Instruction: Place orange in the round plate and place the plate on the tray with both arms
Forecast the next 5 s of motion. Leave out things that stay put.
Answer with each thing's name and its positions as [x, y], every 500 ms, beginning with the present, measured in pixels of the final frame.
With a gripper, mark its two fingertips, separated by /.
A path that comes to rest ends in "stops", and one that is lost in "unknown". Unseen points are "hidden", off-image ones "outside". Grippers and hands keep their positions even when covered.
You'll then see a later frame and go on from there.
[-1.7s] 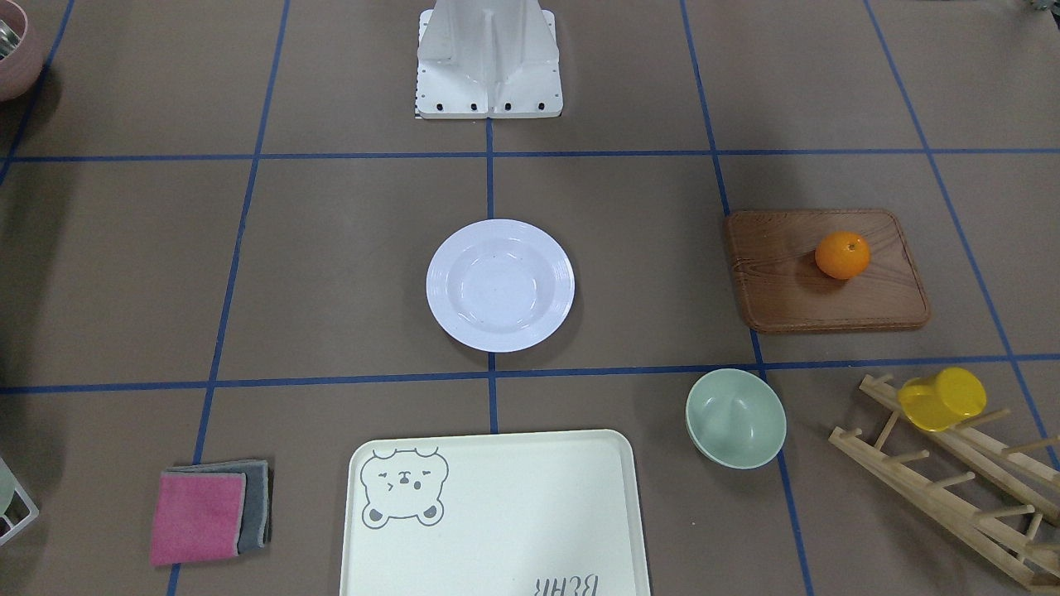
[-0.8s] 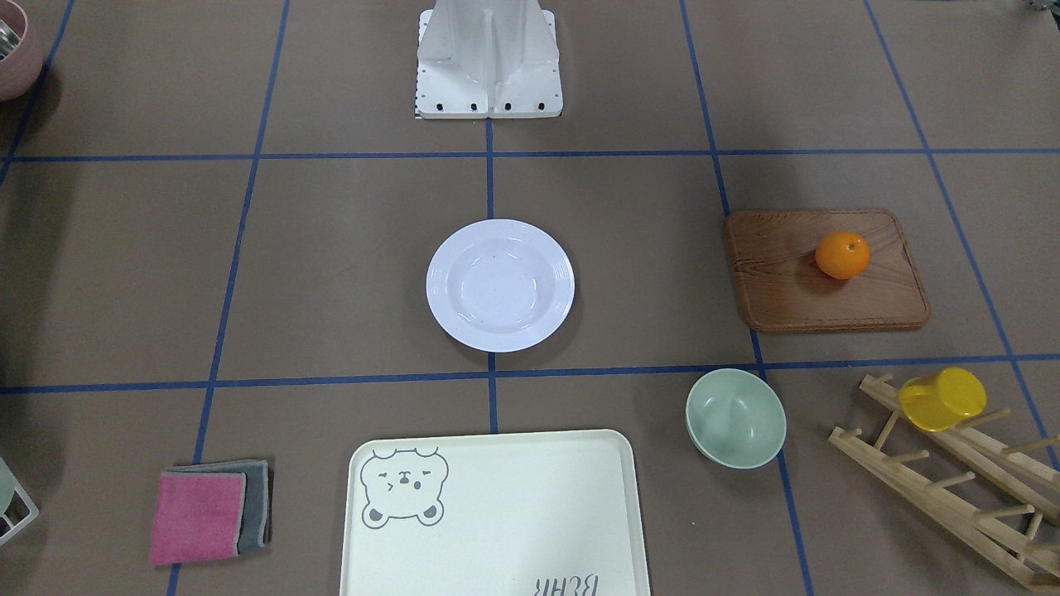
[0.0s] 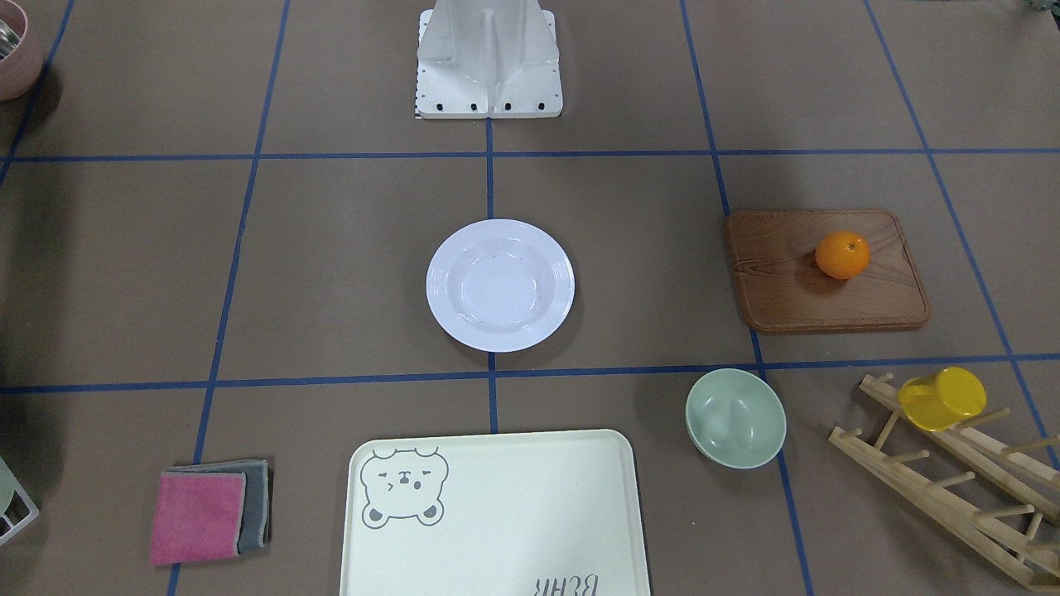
orange: [841, 255] [841, 255] [841, 255] [842, 255] [844, 255] [846, 255] [842, 253] [838, 251] [783, 252] [673, 256] [563, 260]
robot's left gripper: outside outside/[1043, 176] [999, 212]/[930, 207] [928, 223]/[864, 220] [909, 245]/[848, 239] [891, 250]/[834, 243] [889, 247]/[832, 240] [876, 245]/[825, 238] [850, 236]/[800, 229] [710, 240]/[657, 239] [575, 260]/[523, 265]

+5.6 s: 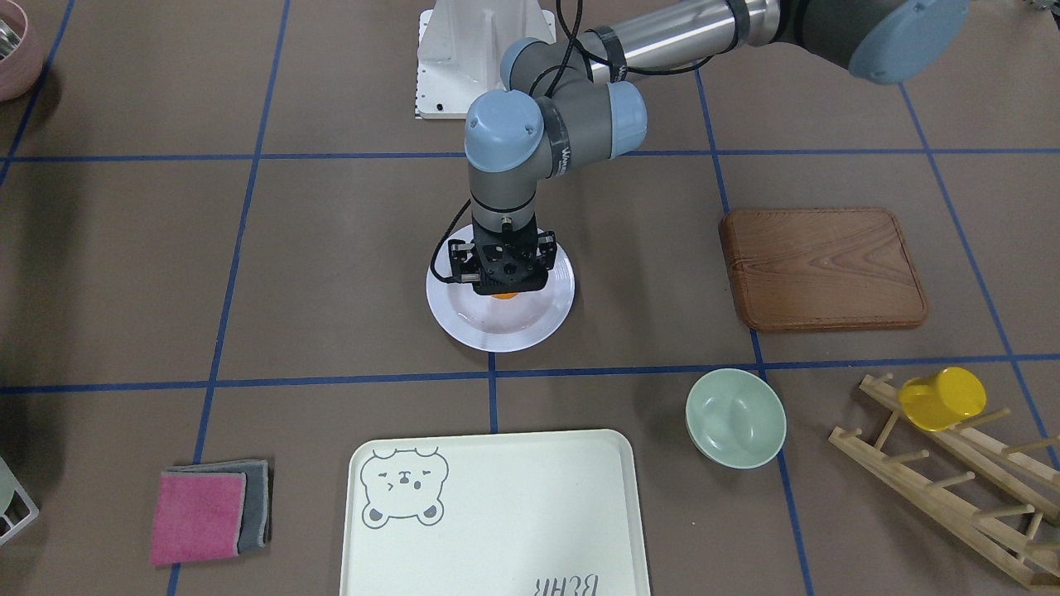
robot's left gripper: [527, 276]/[478, 281] [525, 277]/[476, 281] [572, 259]/[509, 259] [793, 222]/[719, 212] outside/[993, 189] outside outside stops
robot's right gripper: outside outside outside [7, 242]/outside [165, 229]/[100, 239] [303, 207]/[255, 211] [385, 207]/[351, 211] [434, 210]/[405, 213] [457, 227]/[439, 229] [455, 235]/[438, 236] [458, 249]/[442, 249]

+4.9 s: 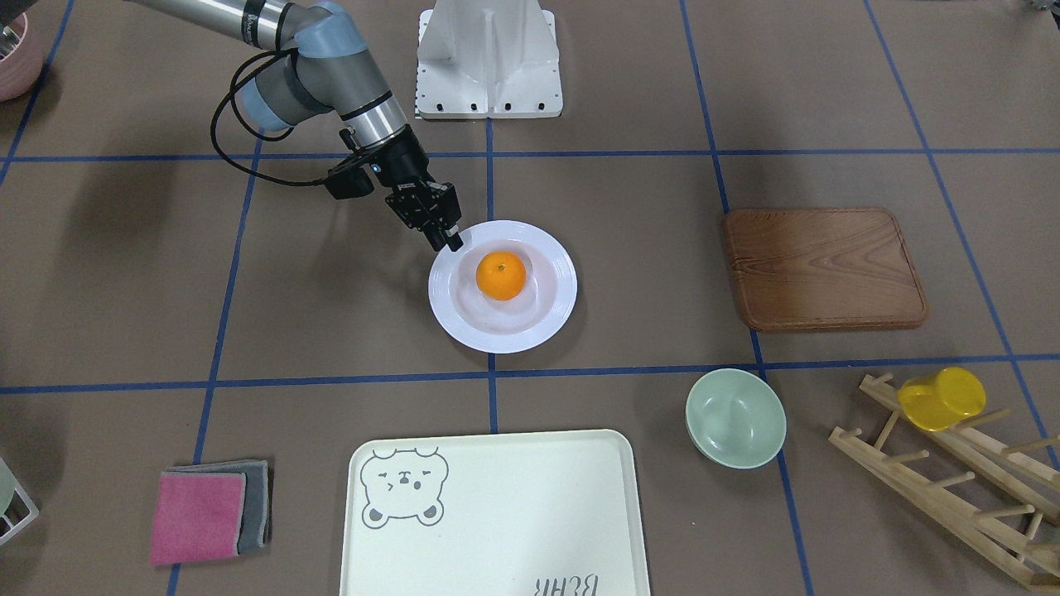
orange: [502, 275] [504, 275] [507, 276] [509, 277] [514, 278] [518, 279] [522, 283] [524, 306] [525, 325] stops
white round plate: [502, 286] [505, 286] [509, 286] [513, 287] [516, 288] [520, 289] [522, 291] [514, 300] [506, 308] stops
robot's right gripper: [458, 245]/[442, 245] [459, 255]/[443, 254] [458, 254]/[442, 254] [455, 259]/[438, 258] [467, 262]/[452, 261] [468, 259]/[464, 259] [465, 255]/[463, 255] [454, 264]/[453, 264] [450, 274]/[448, 274] stops

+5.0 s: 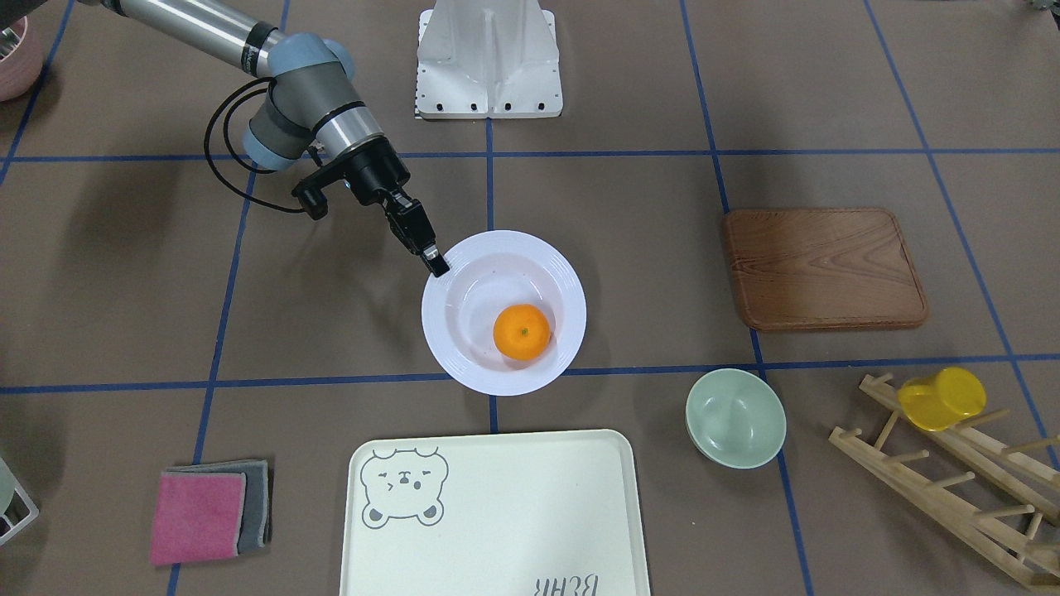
orange: [522, 333] [519, 419] [517, 505] [510, 544] [502, 547] stops
white round plate: [503, 313] [503, 397] [502, 481] [498, 515] stops
robot's right gripper: [441, 274]/[441, 274] [423, 334]/[423, 334] [448, 426]/[447, 425] [459, 465]/[458, 463] [443, 449]/[430, 440] [407, 408]/[354, 393] [192, 416]/[113, 415] outside outside outside outside

